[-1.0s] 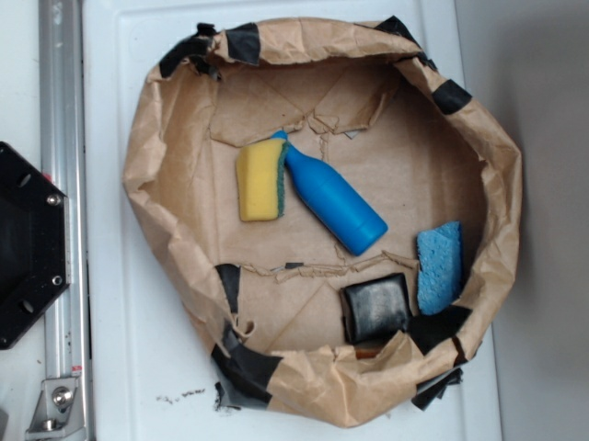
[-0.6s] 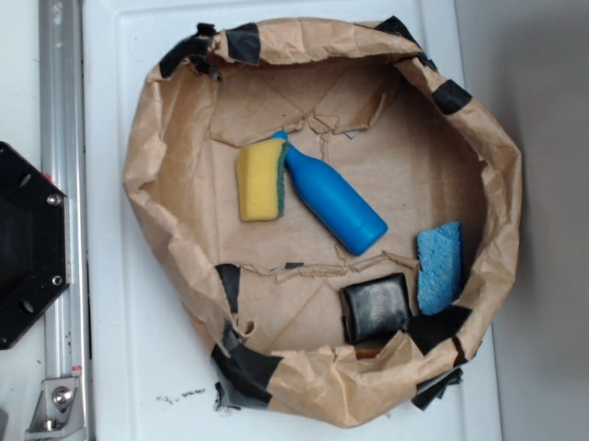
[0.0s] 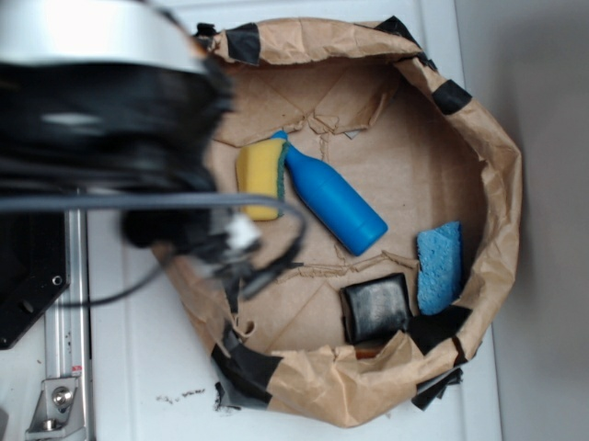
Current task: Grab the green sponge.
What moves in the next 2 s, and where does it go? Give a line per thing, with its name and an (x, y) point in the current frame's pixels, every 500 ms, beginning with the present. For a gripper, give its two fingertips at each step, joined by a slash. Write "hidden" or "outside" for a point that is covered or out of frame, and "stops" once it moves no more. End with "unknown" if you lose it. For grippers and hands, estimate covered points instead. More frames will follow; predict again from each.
yellow and green sponge: (262, 179) hidden (234, 176) hidden hidden
black robot gripper: (166, 124)/(155, 207) (259, 133)/(245, 210) (254, 133)/(237, 203) (256, 136)/(242, 195) (263, 140)/(257, 186)

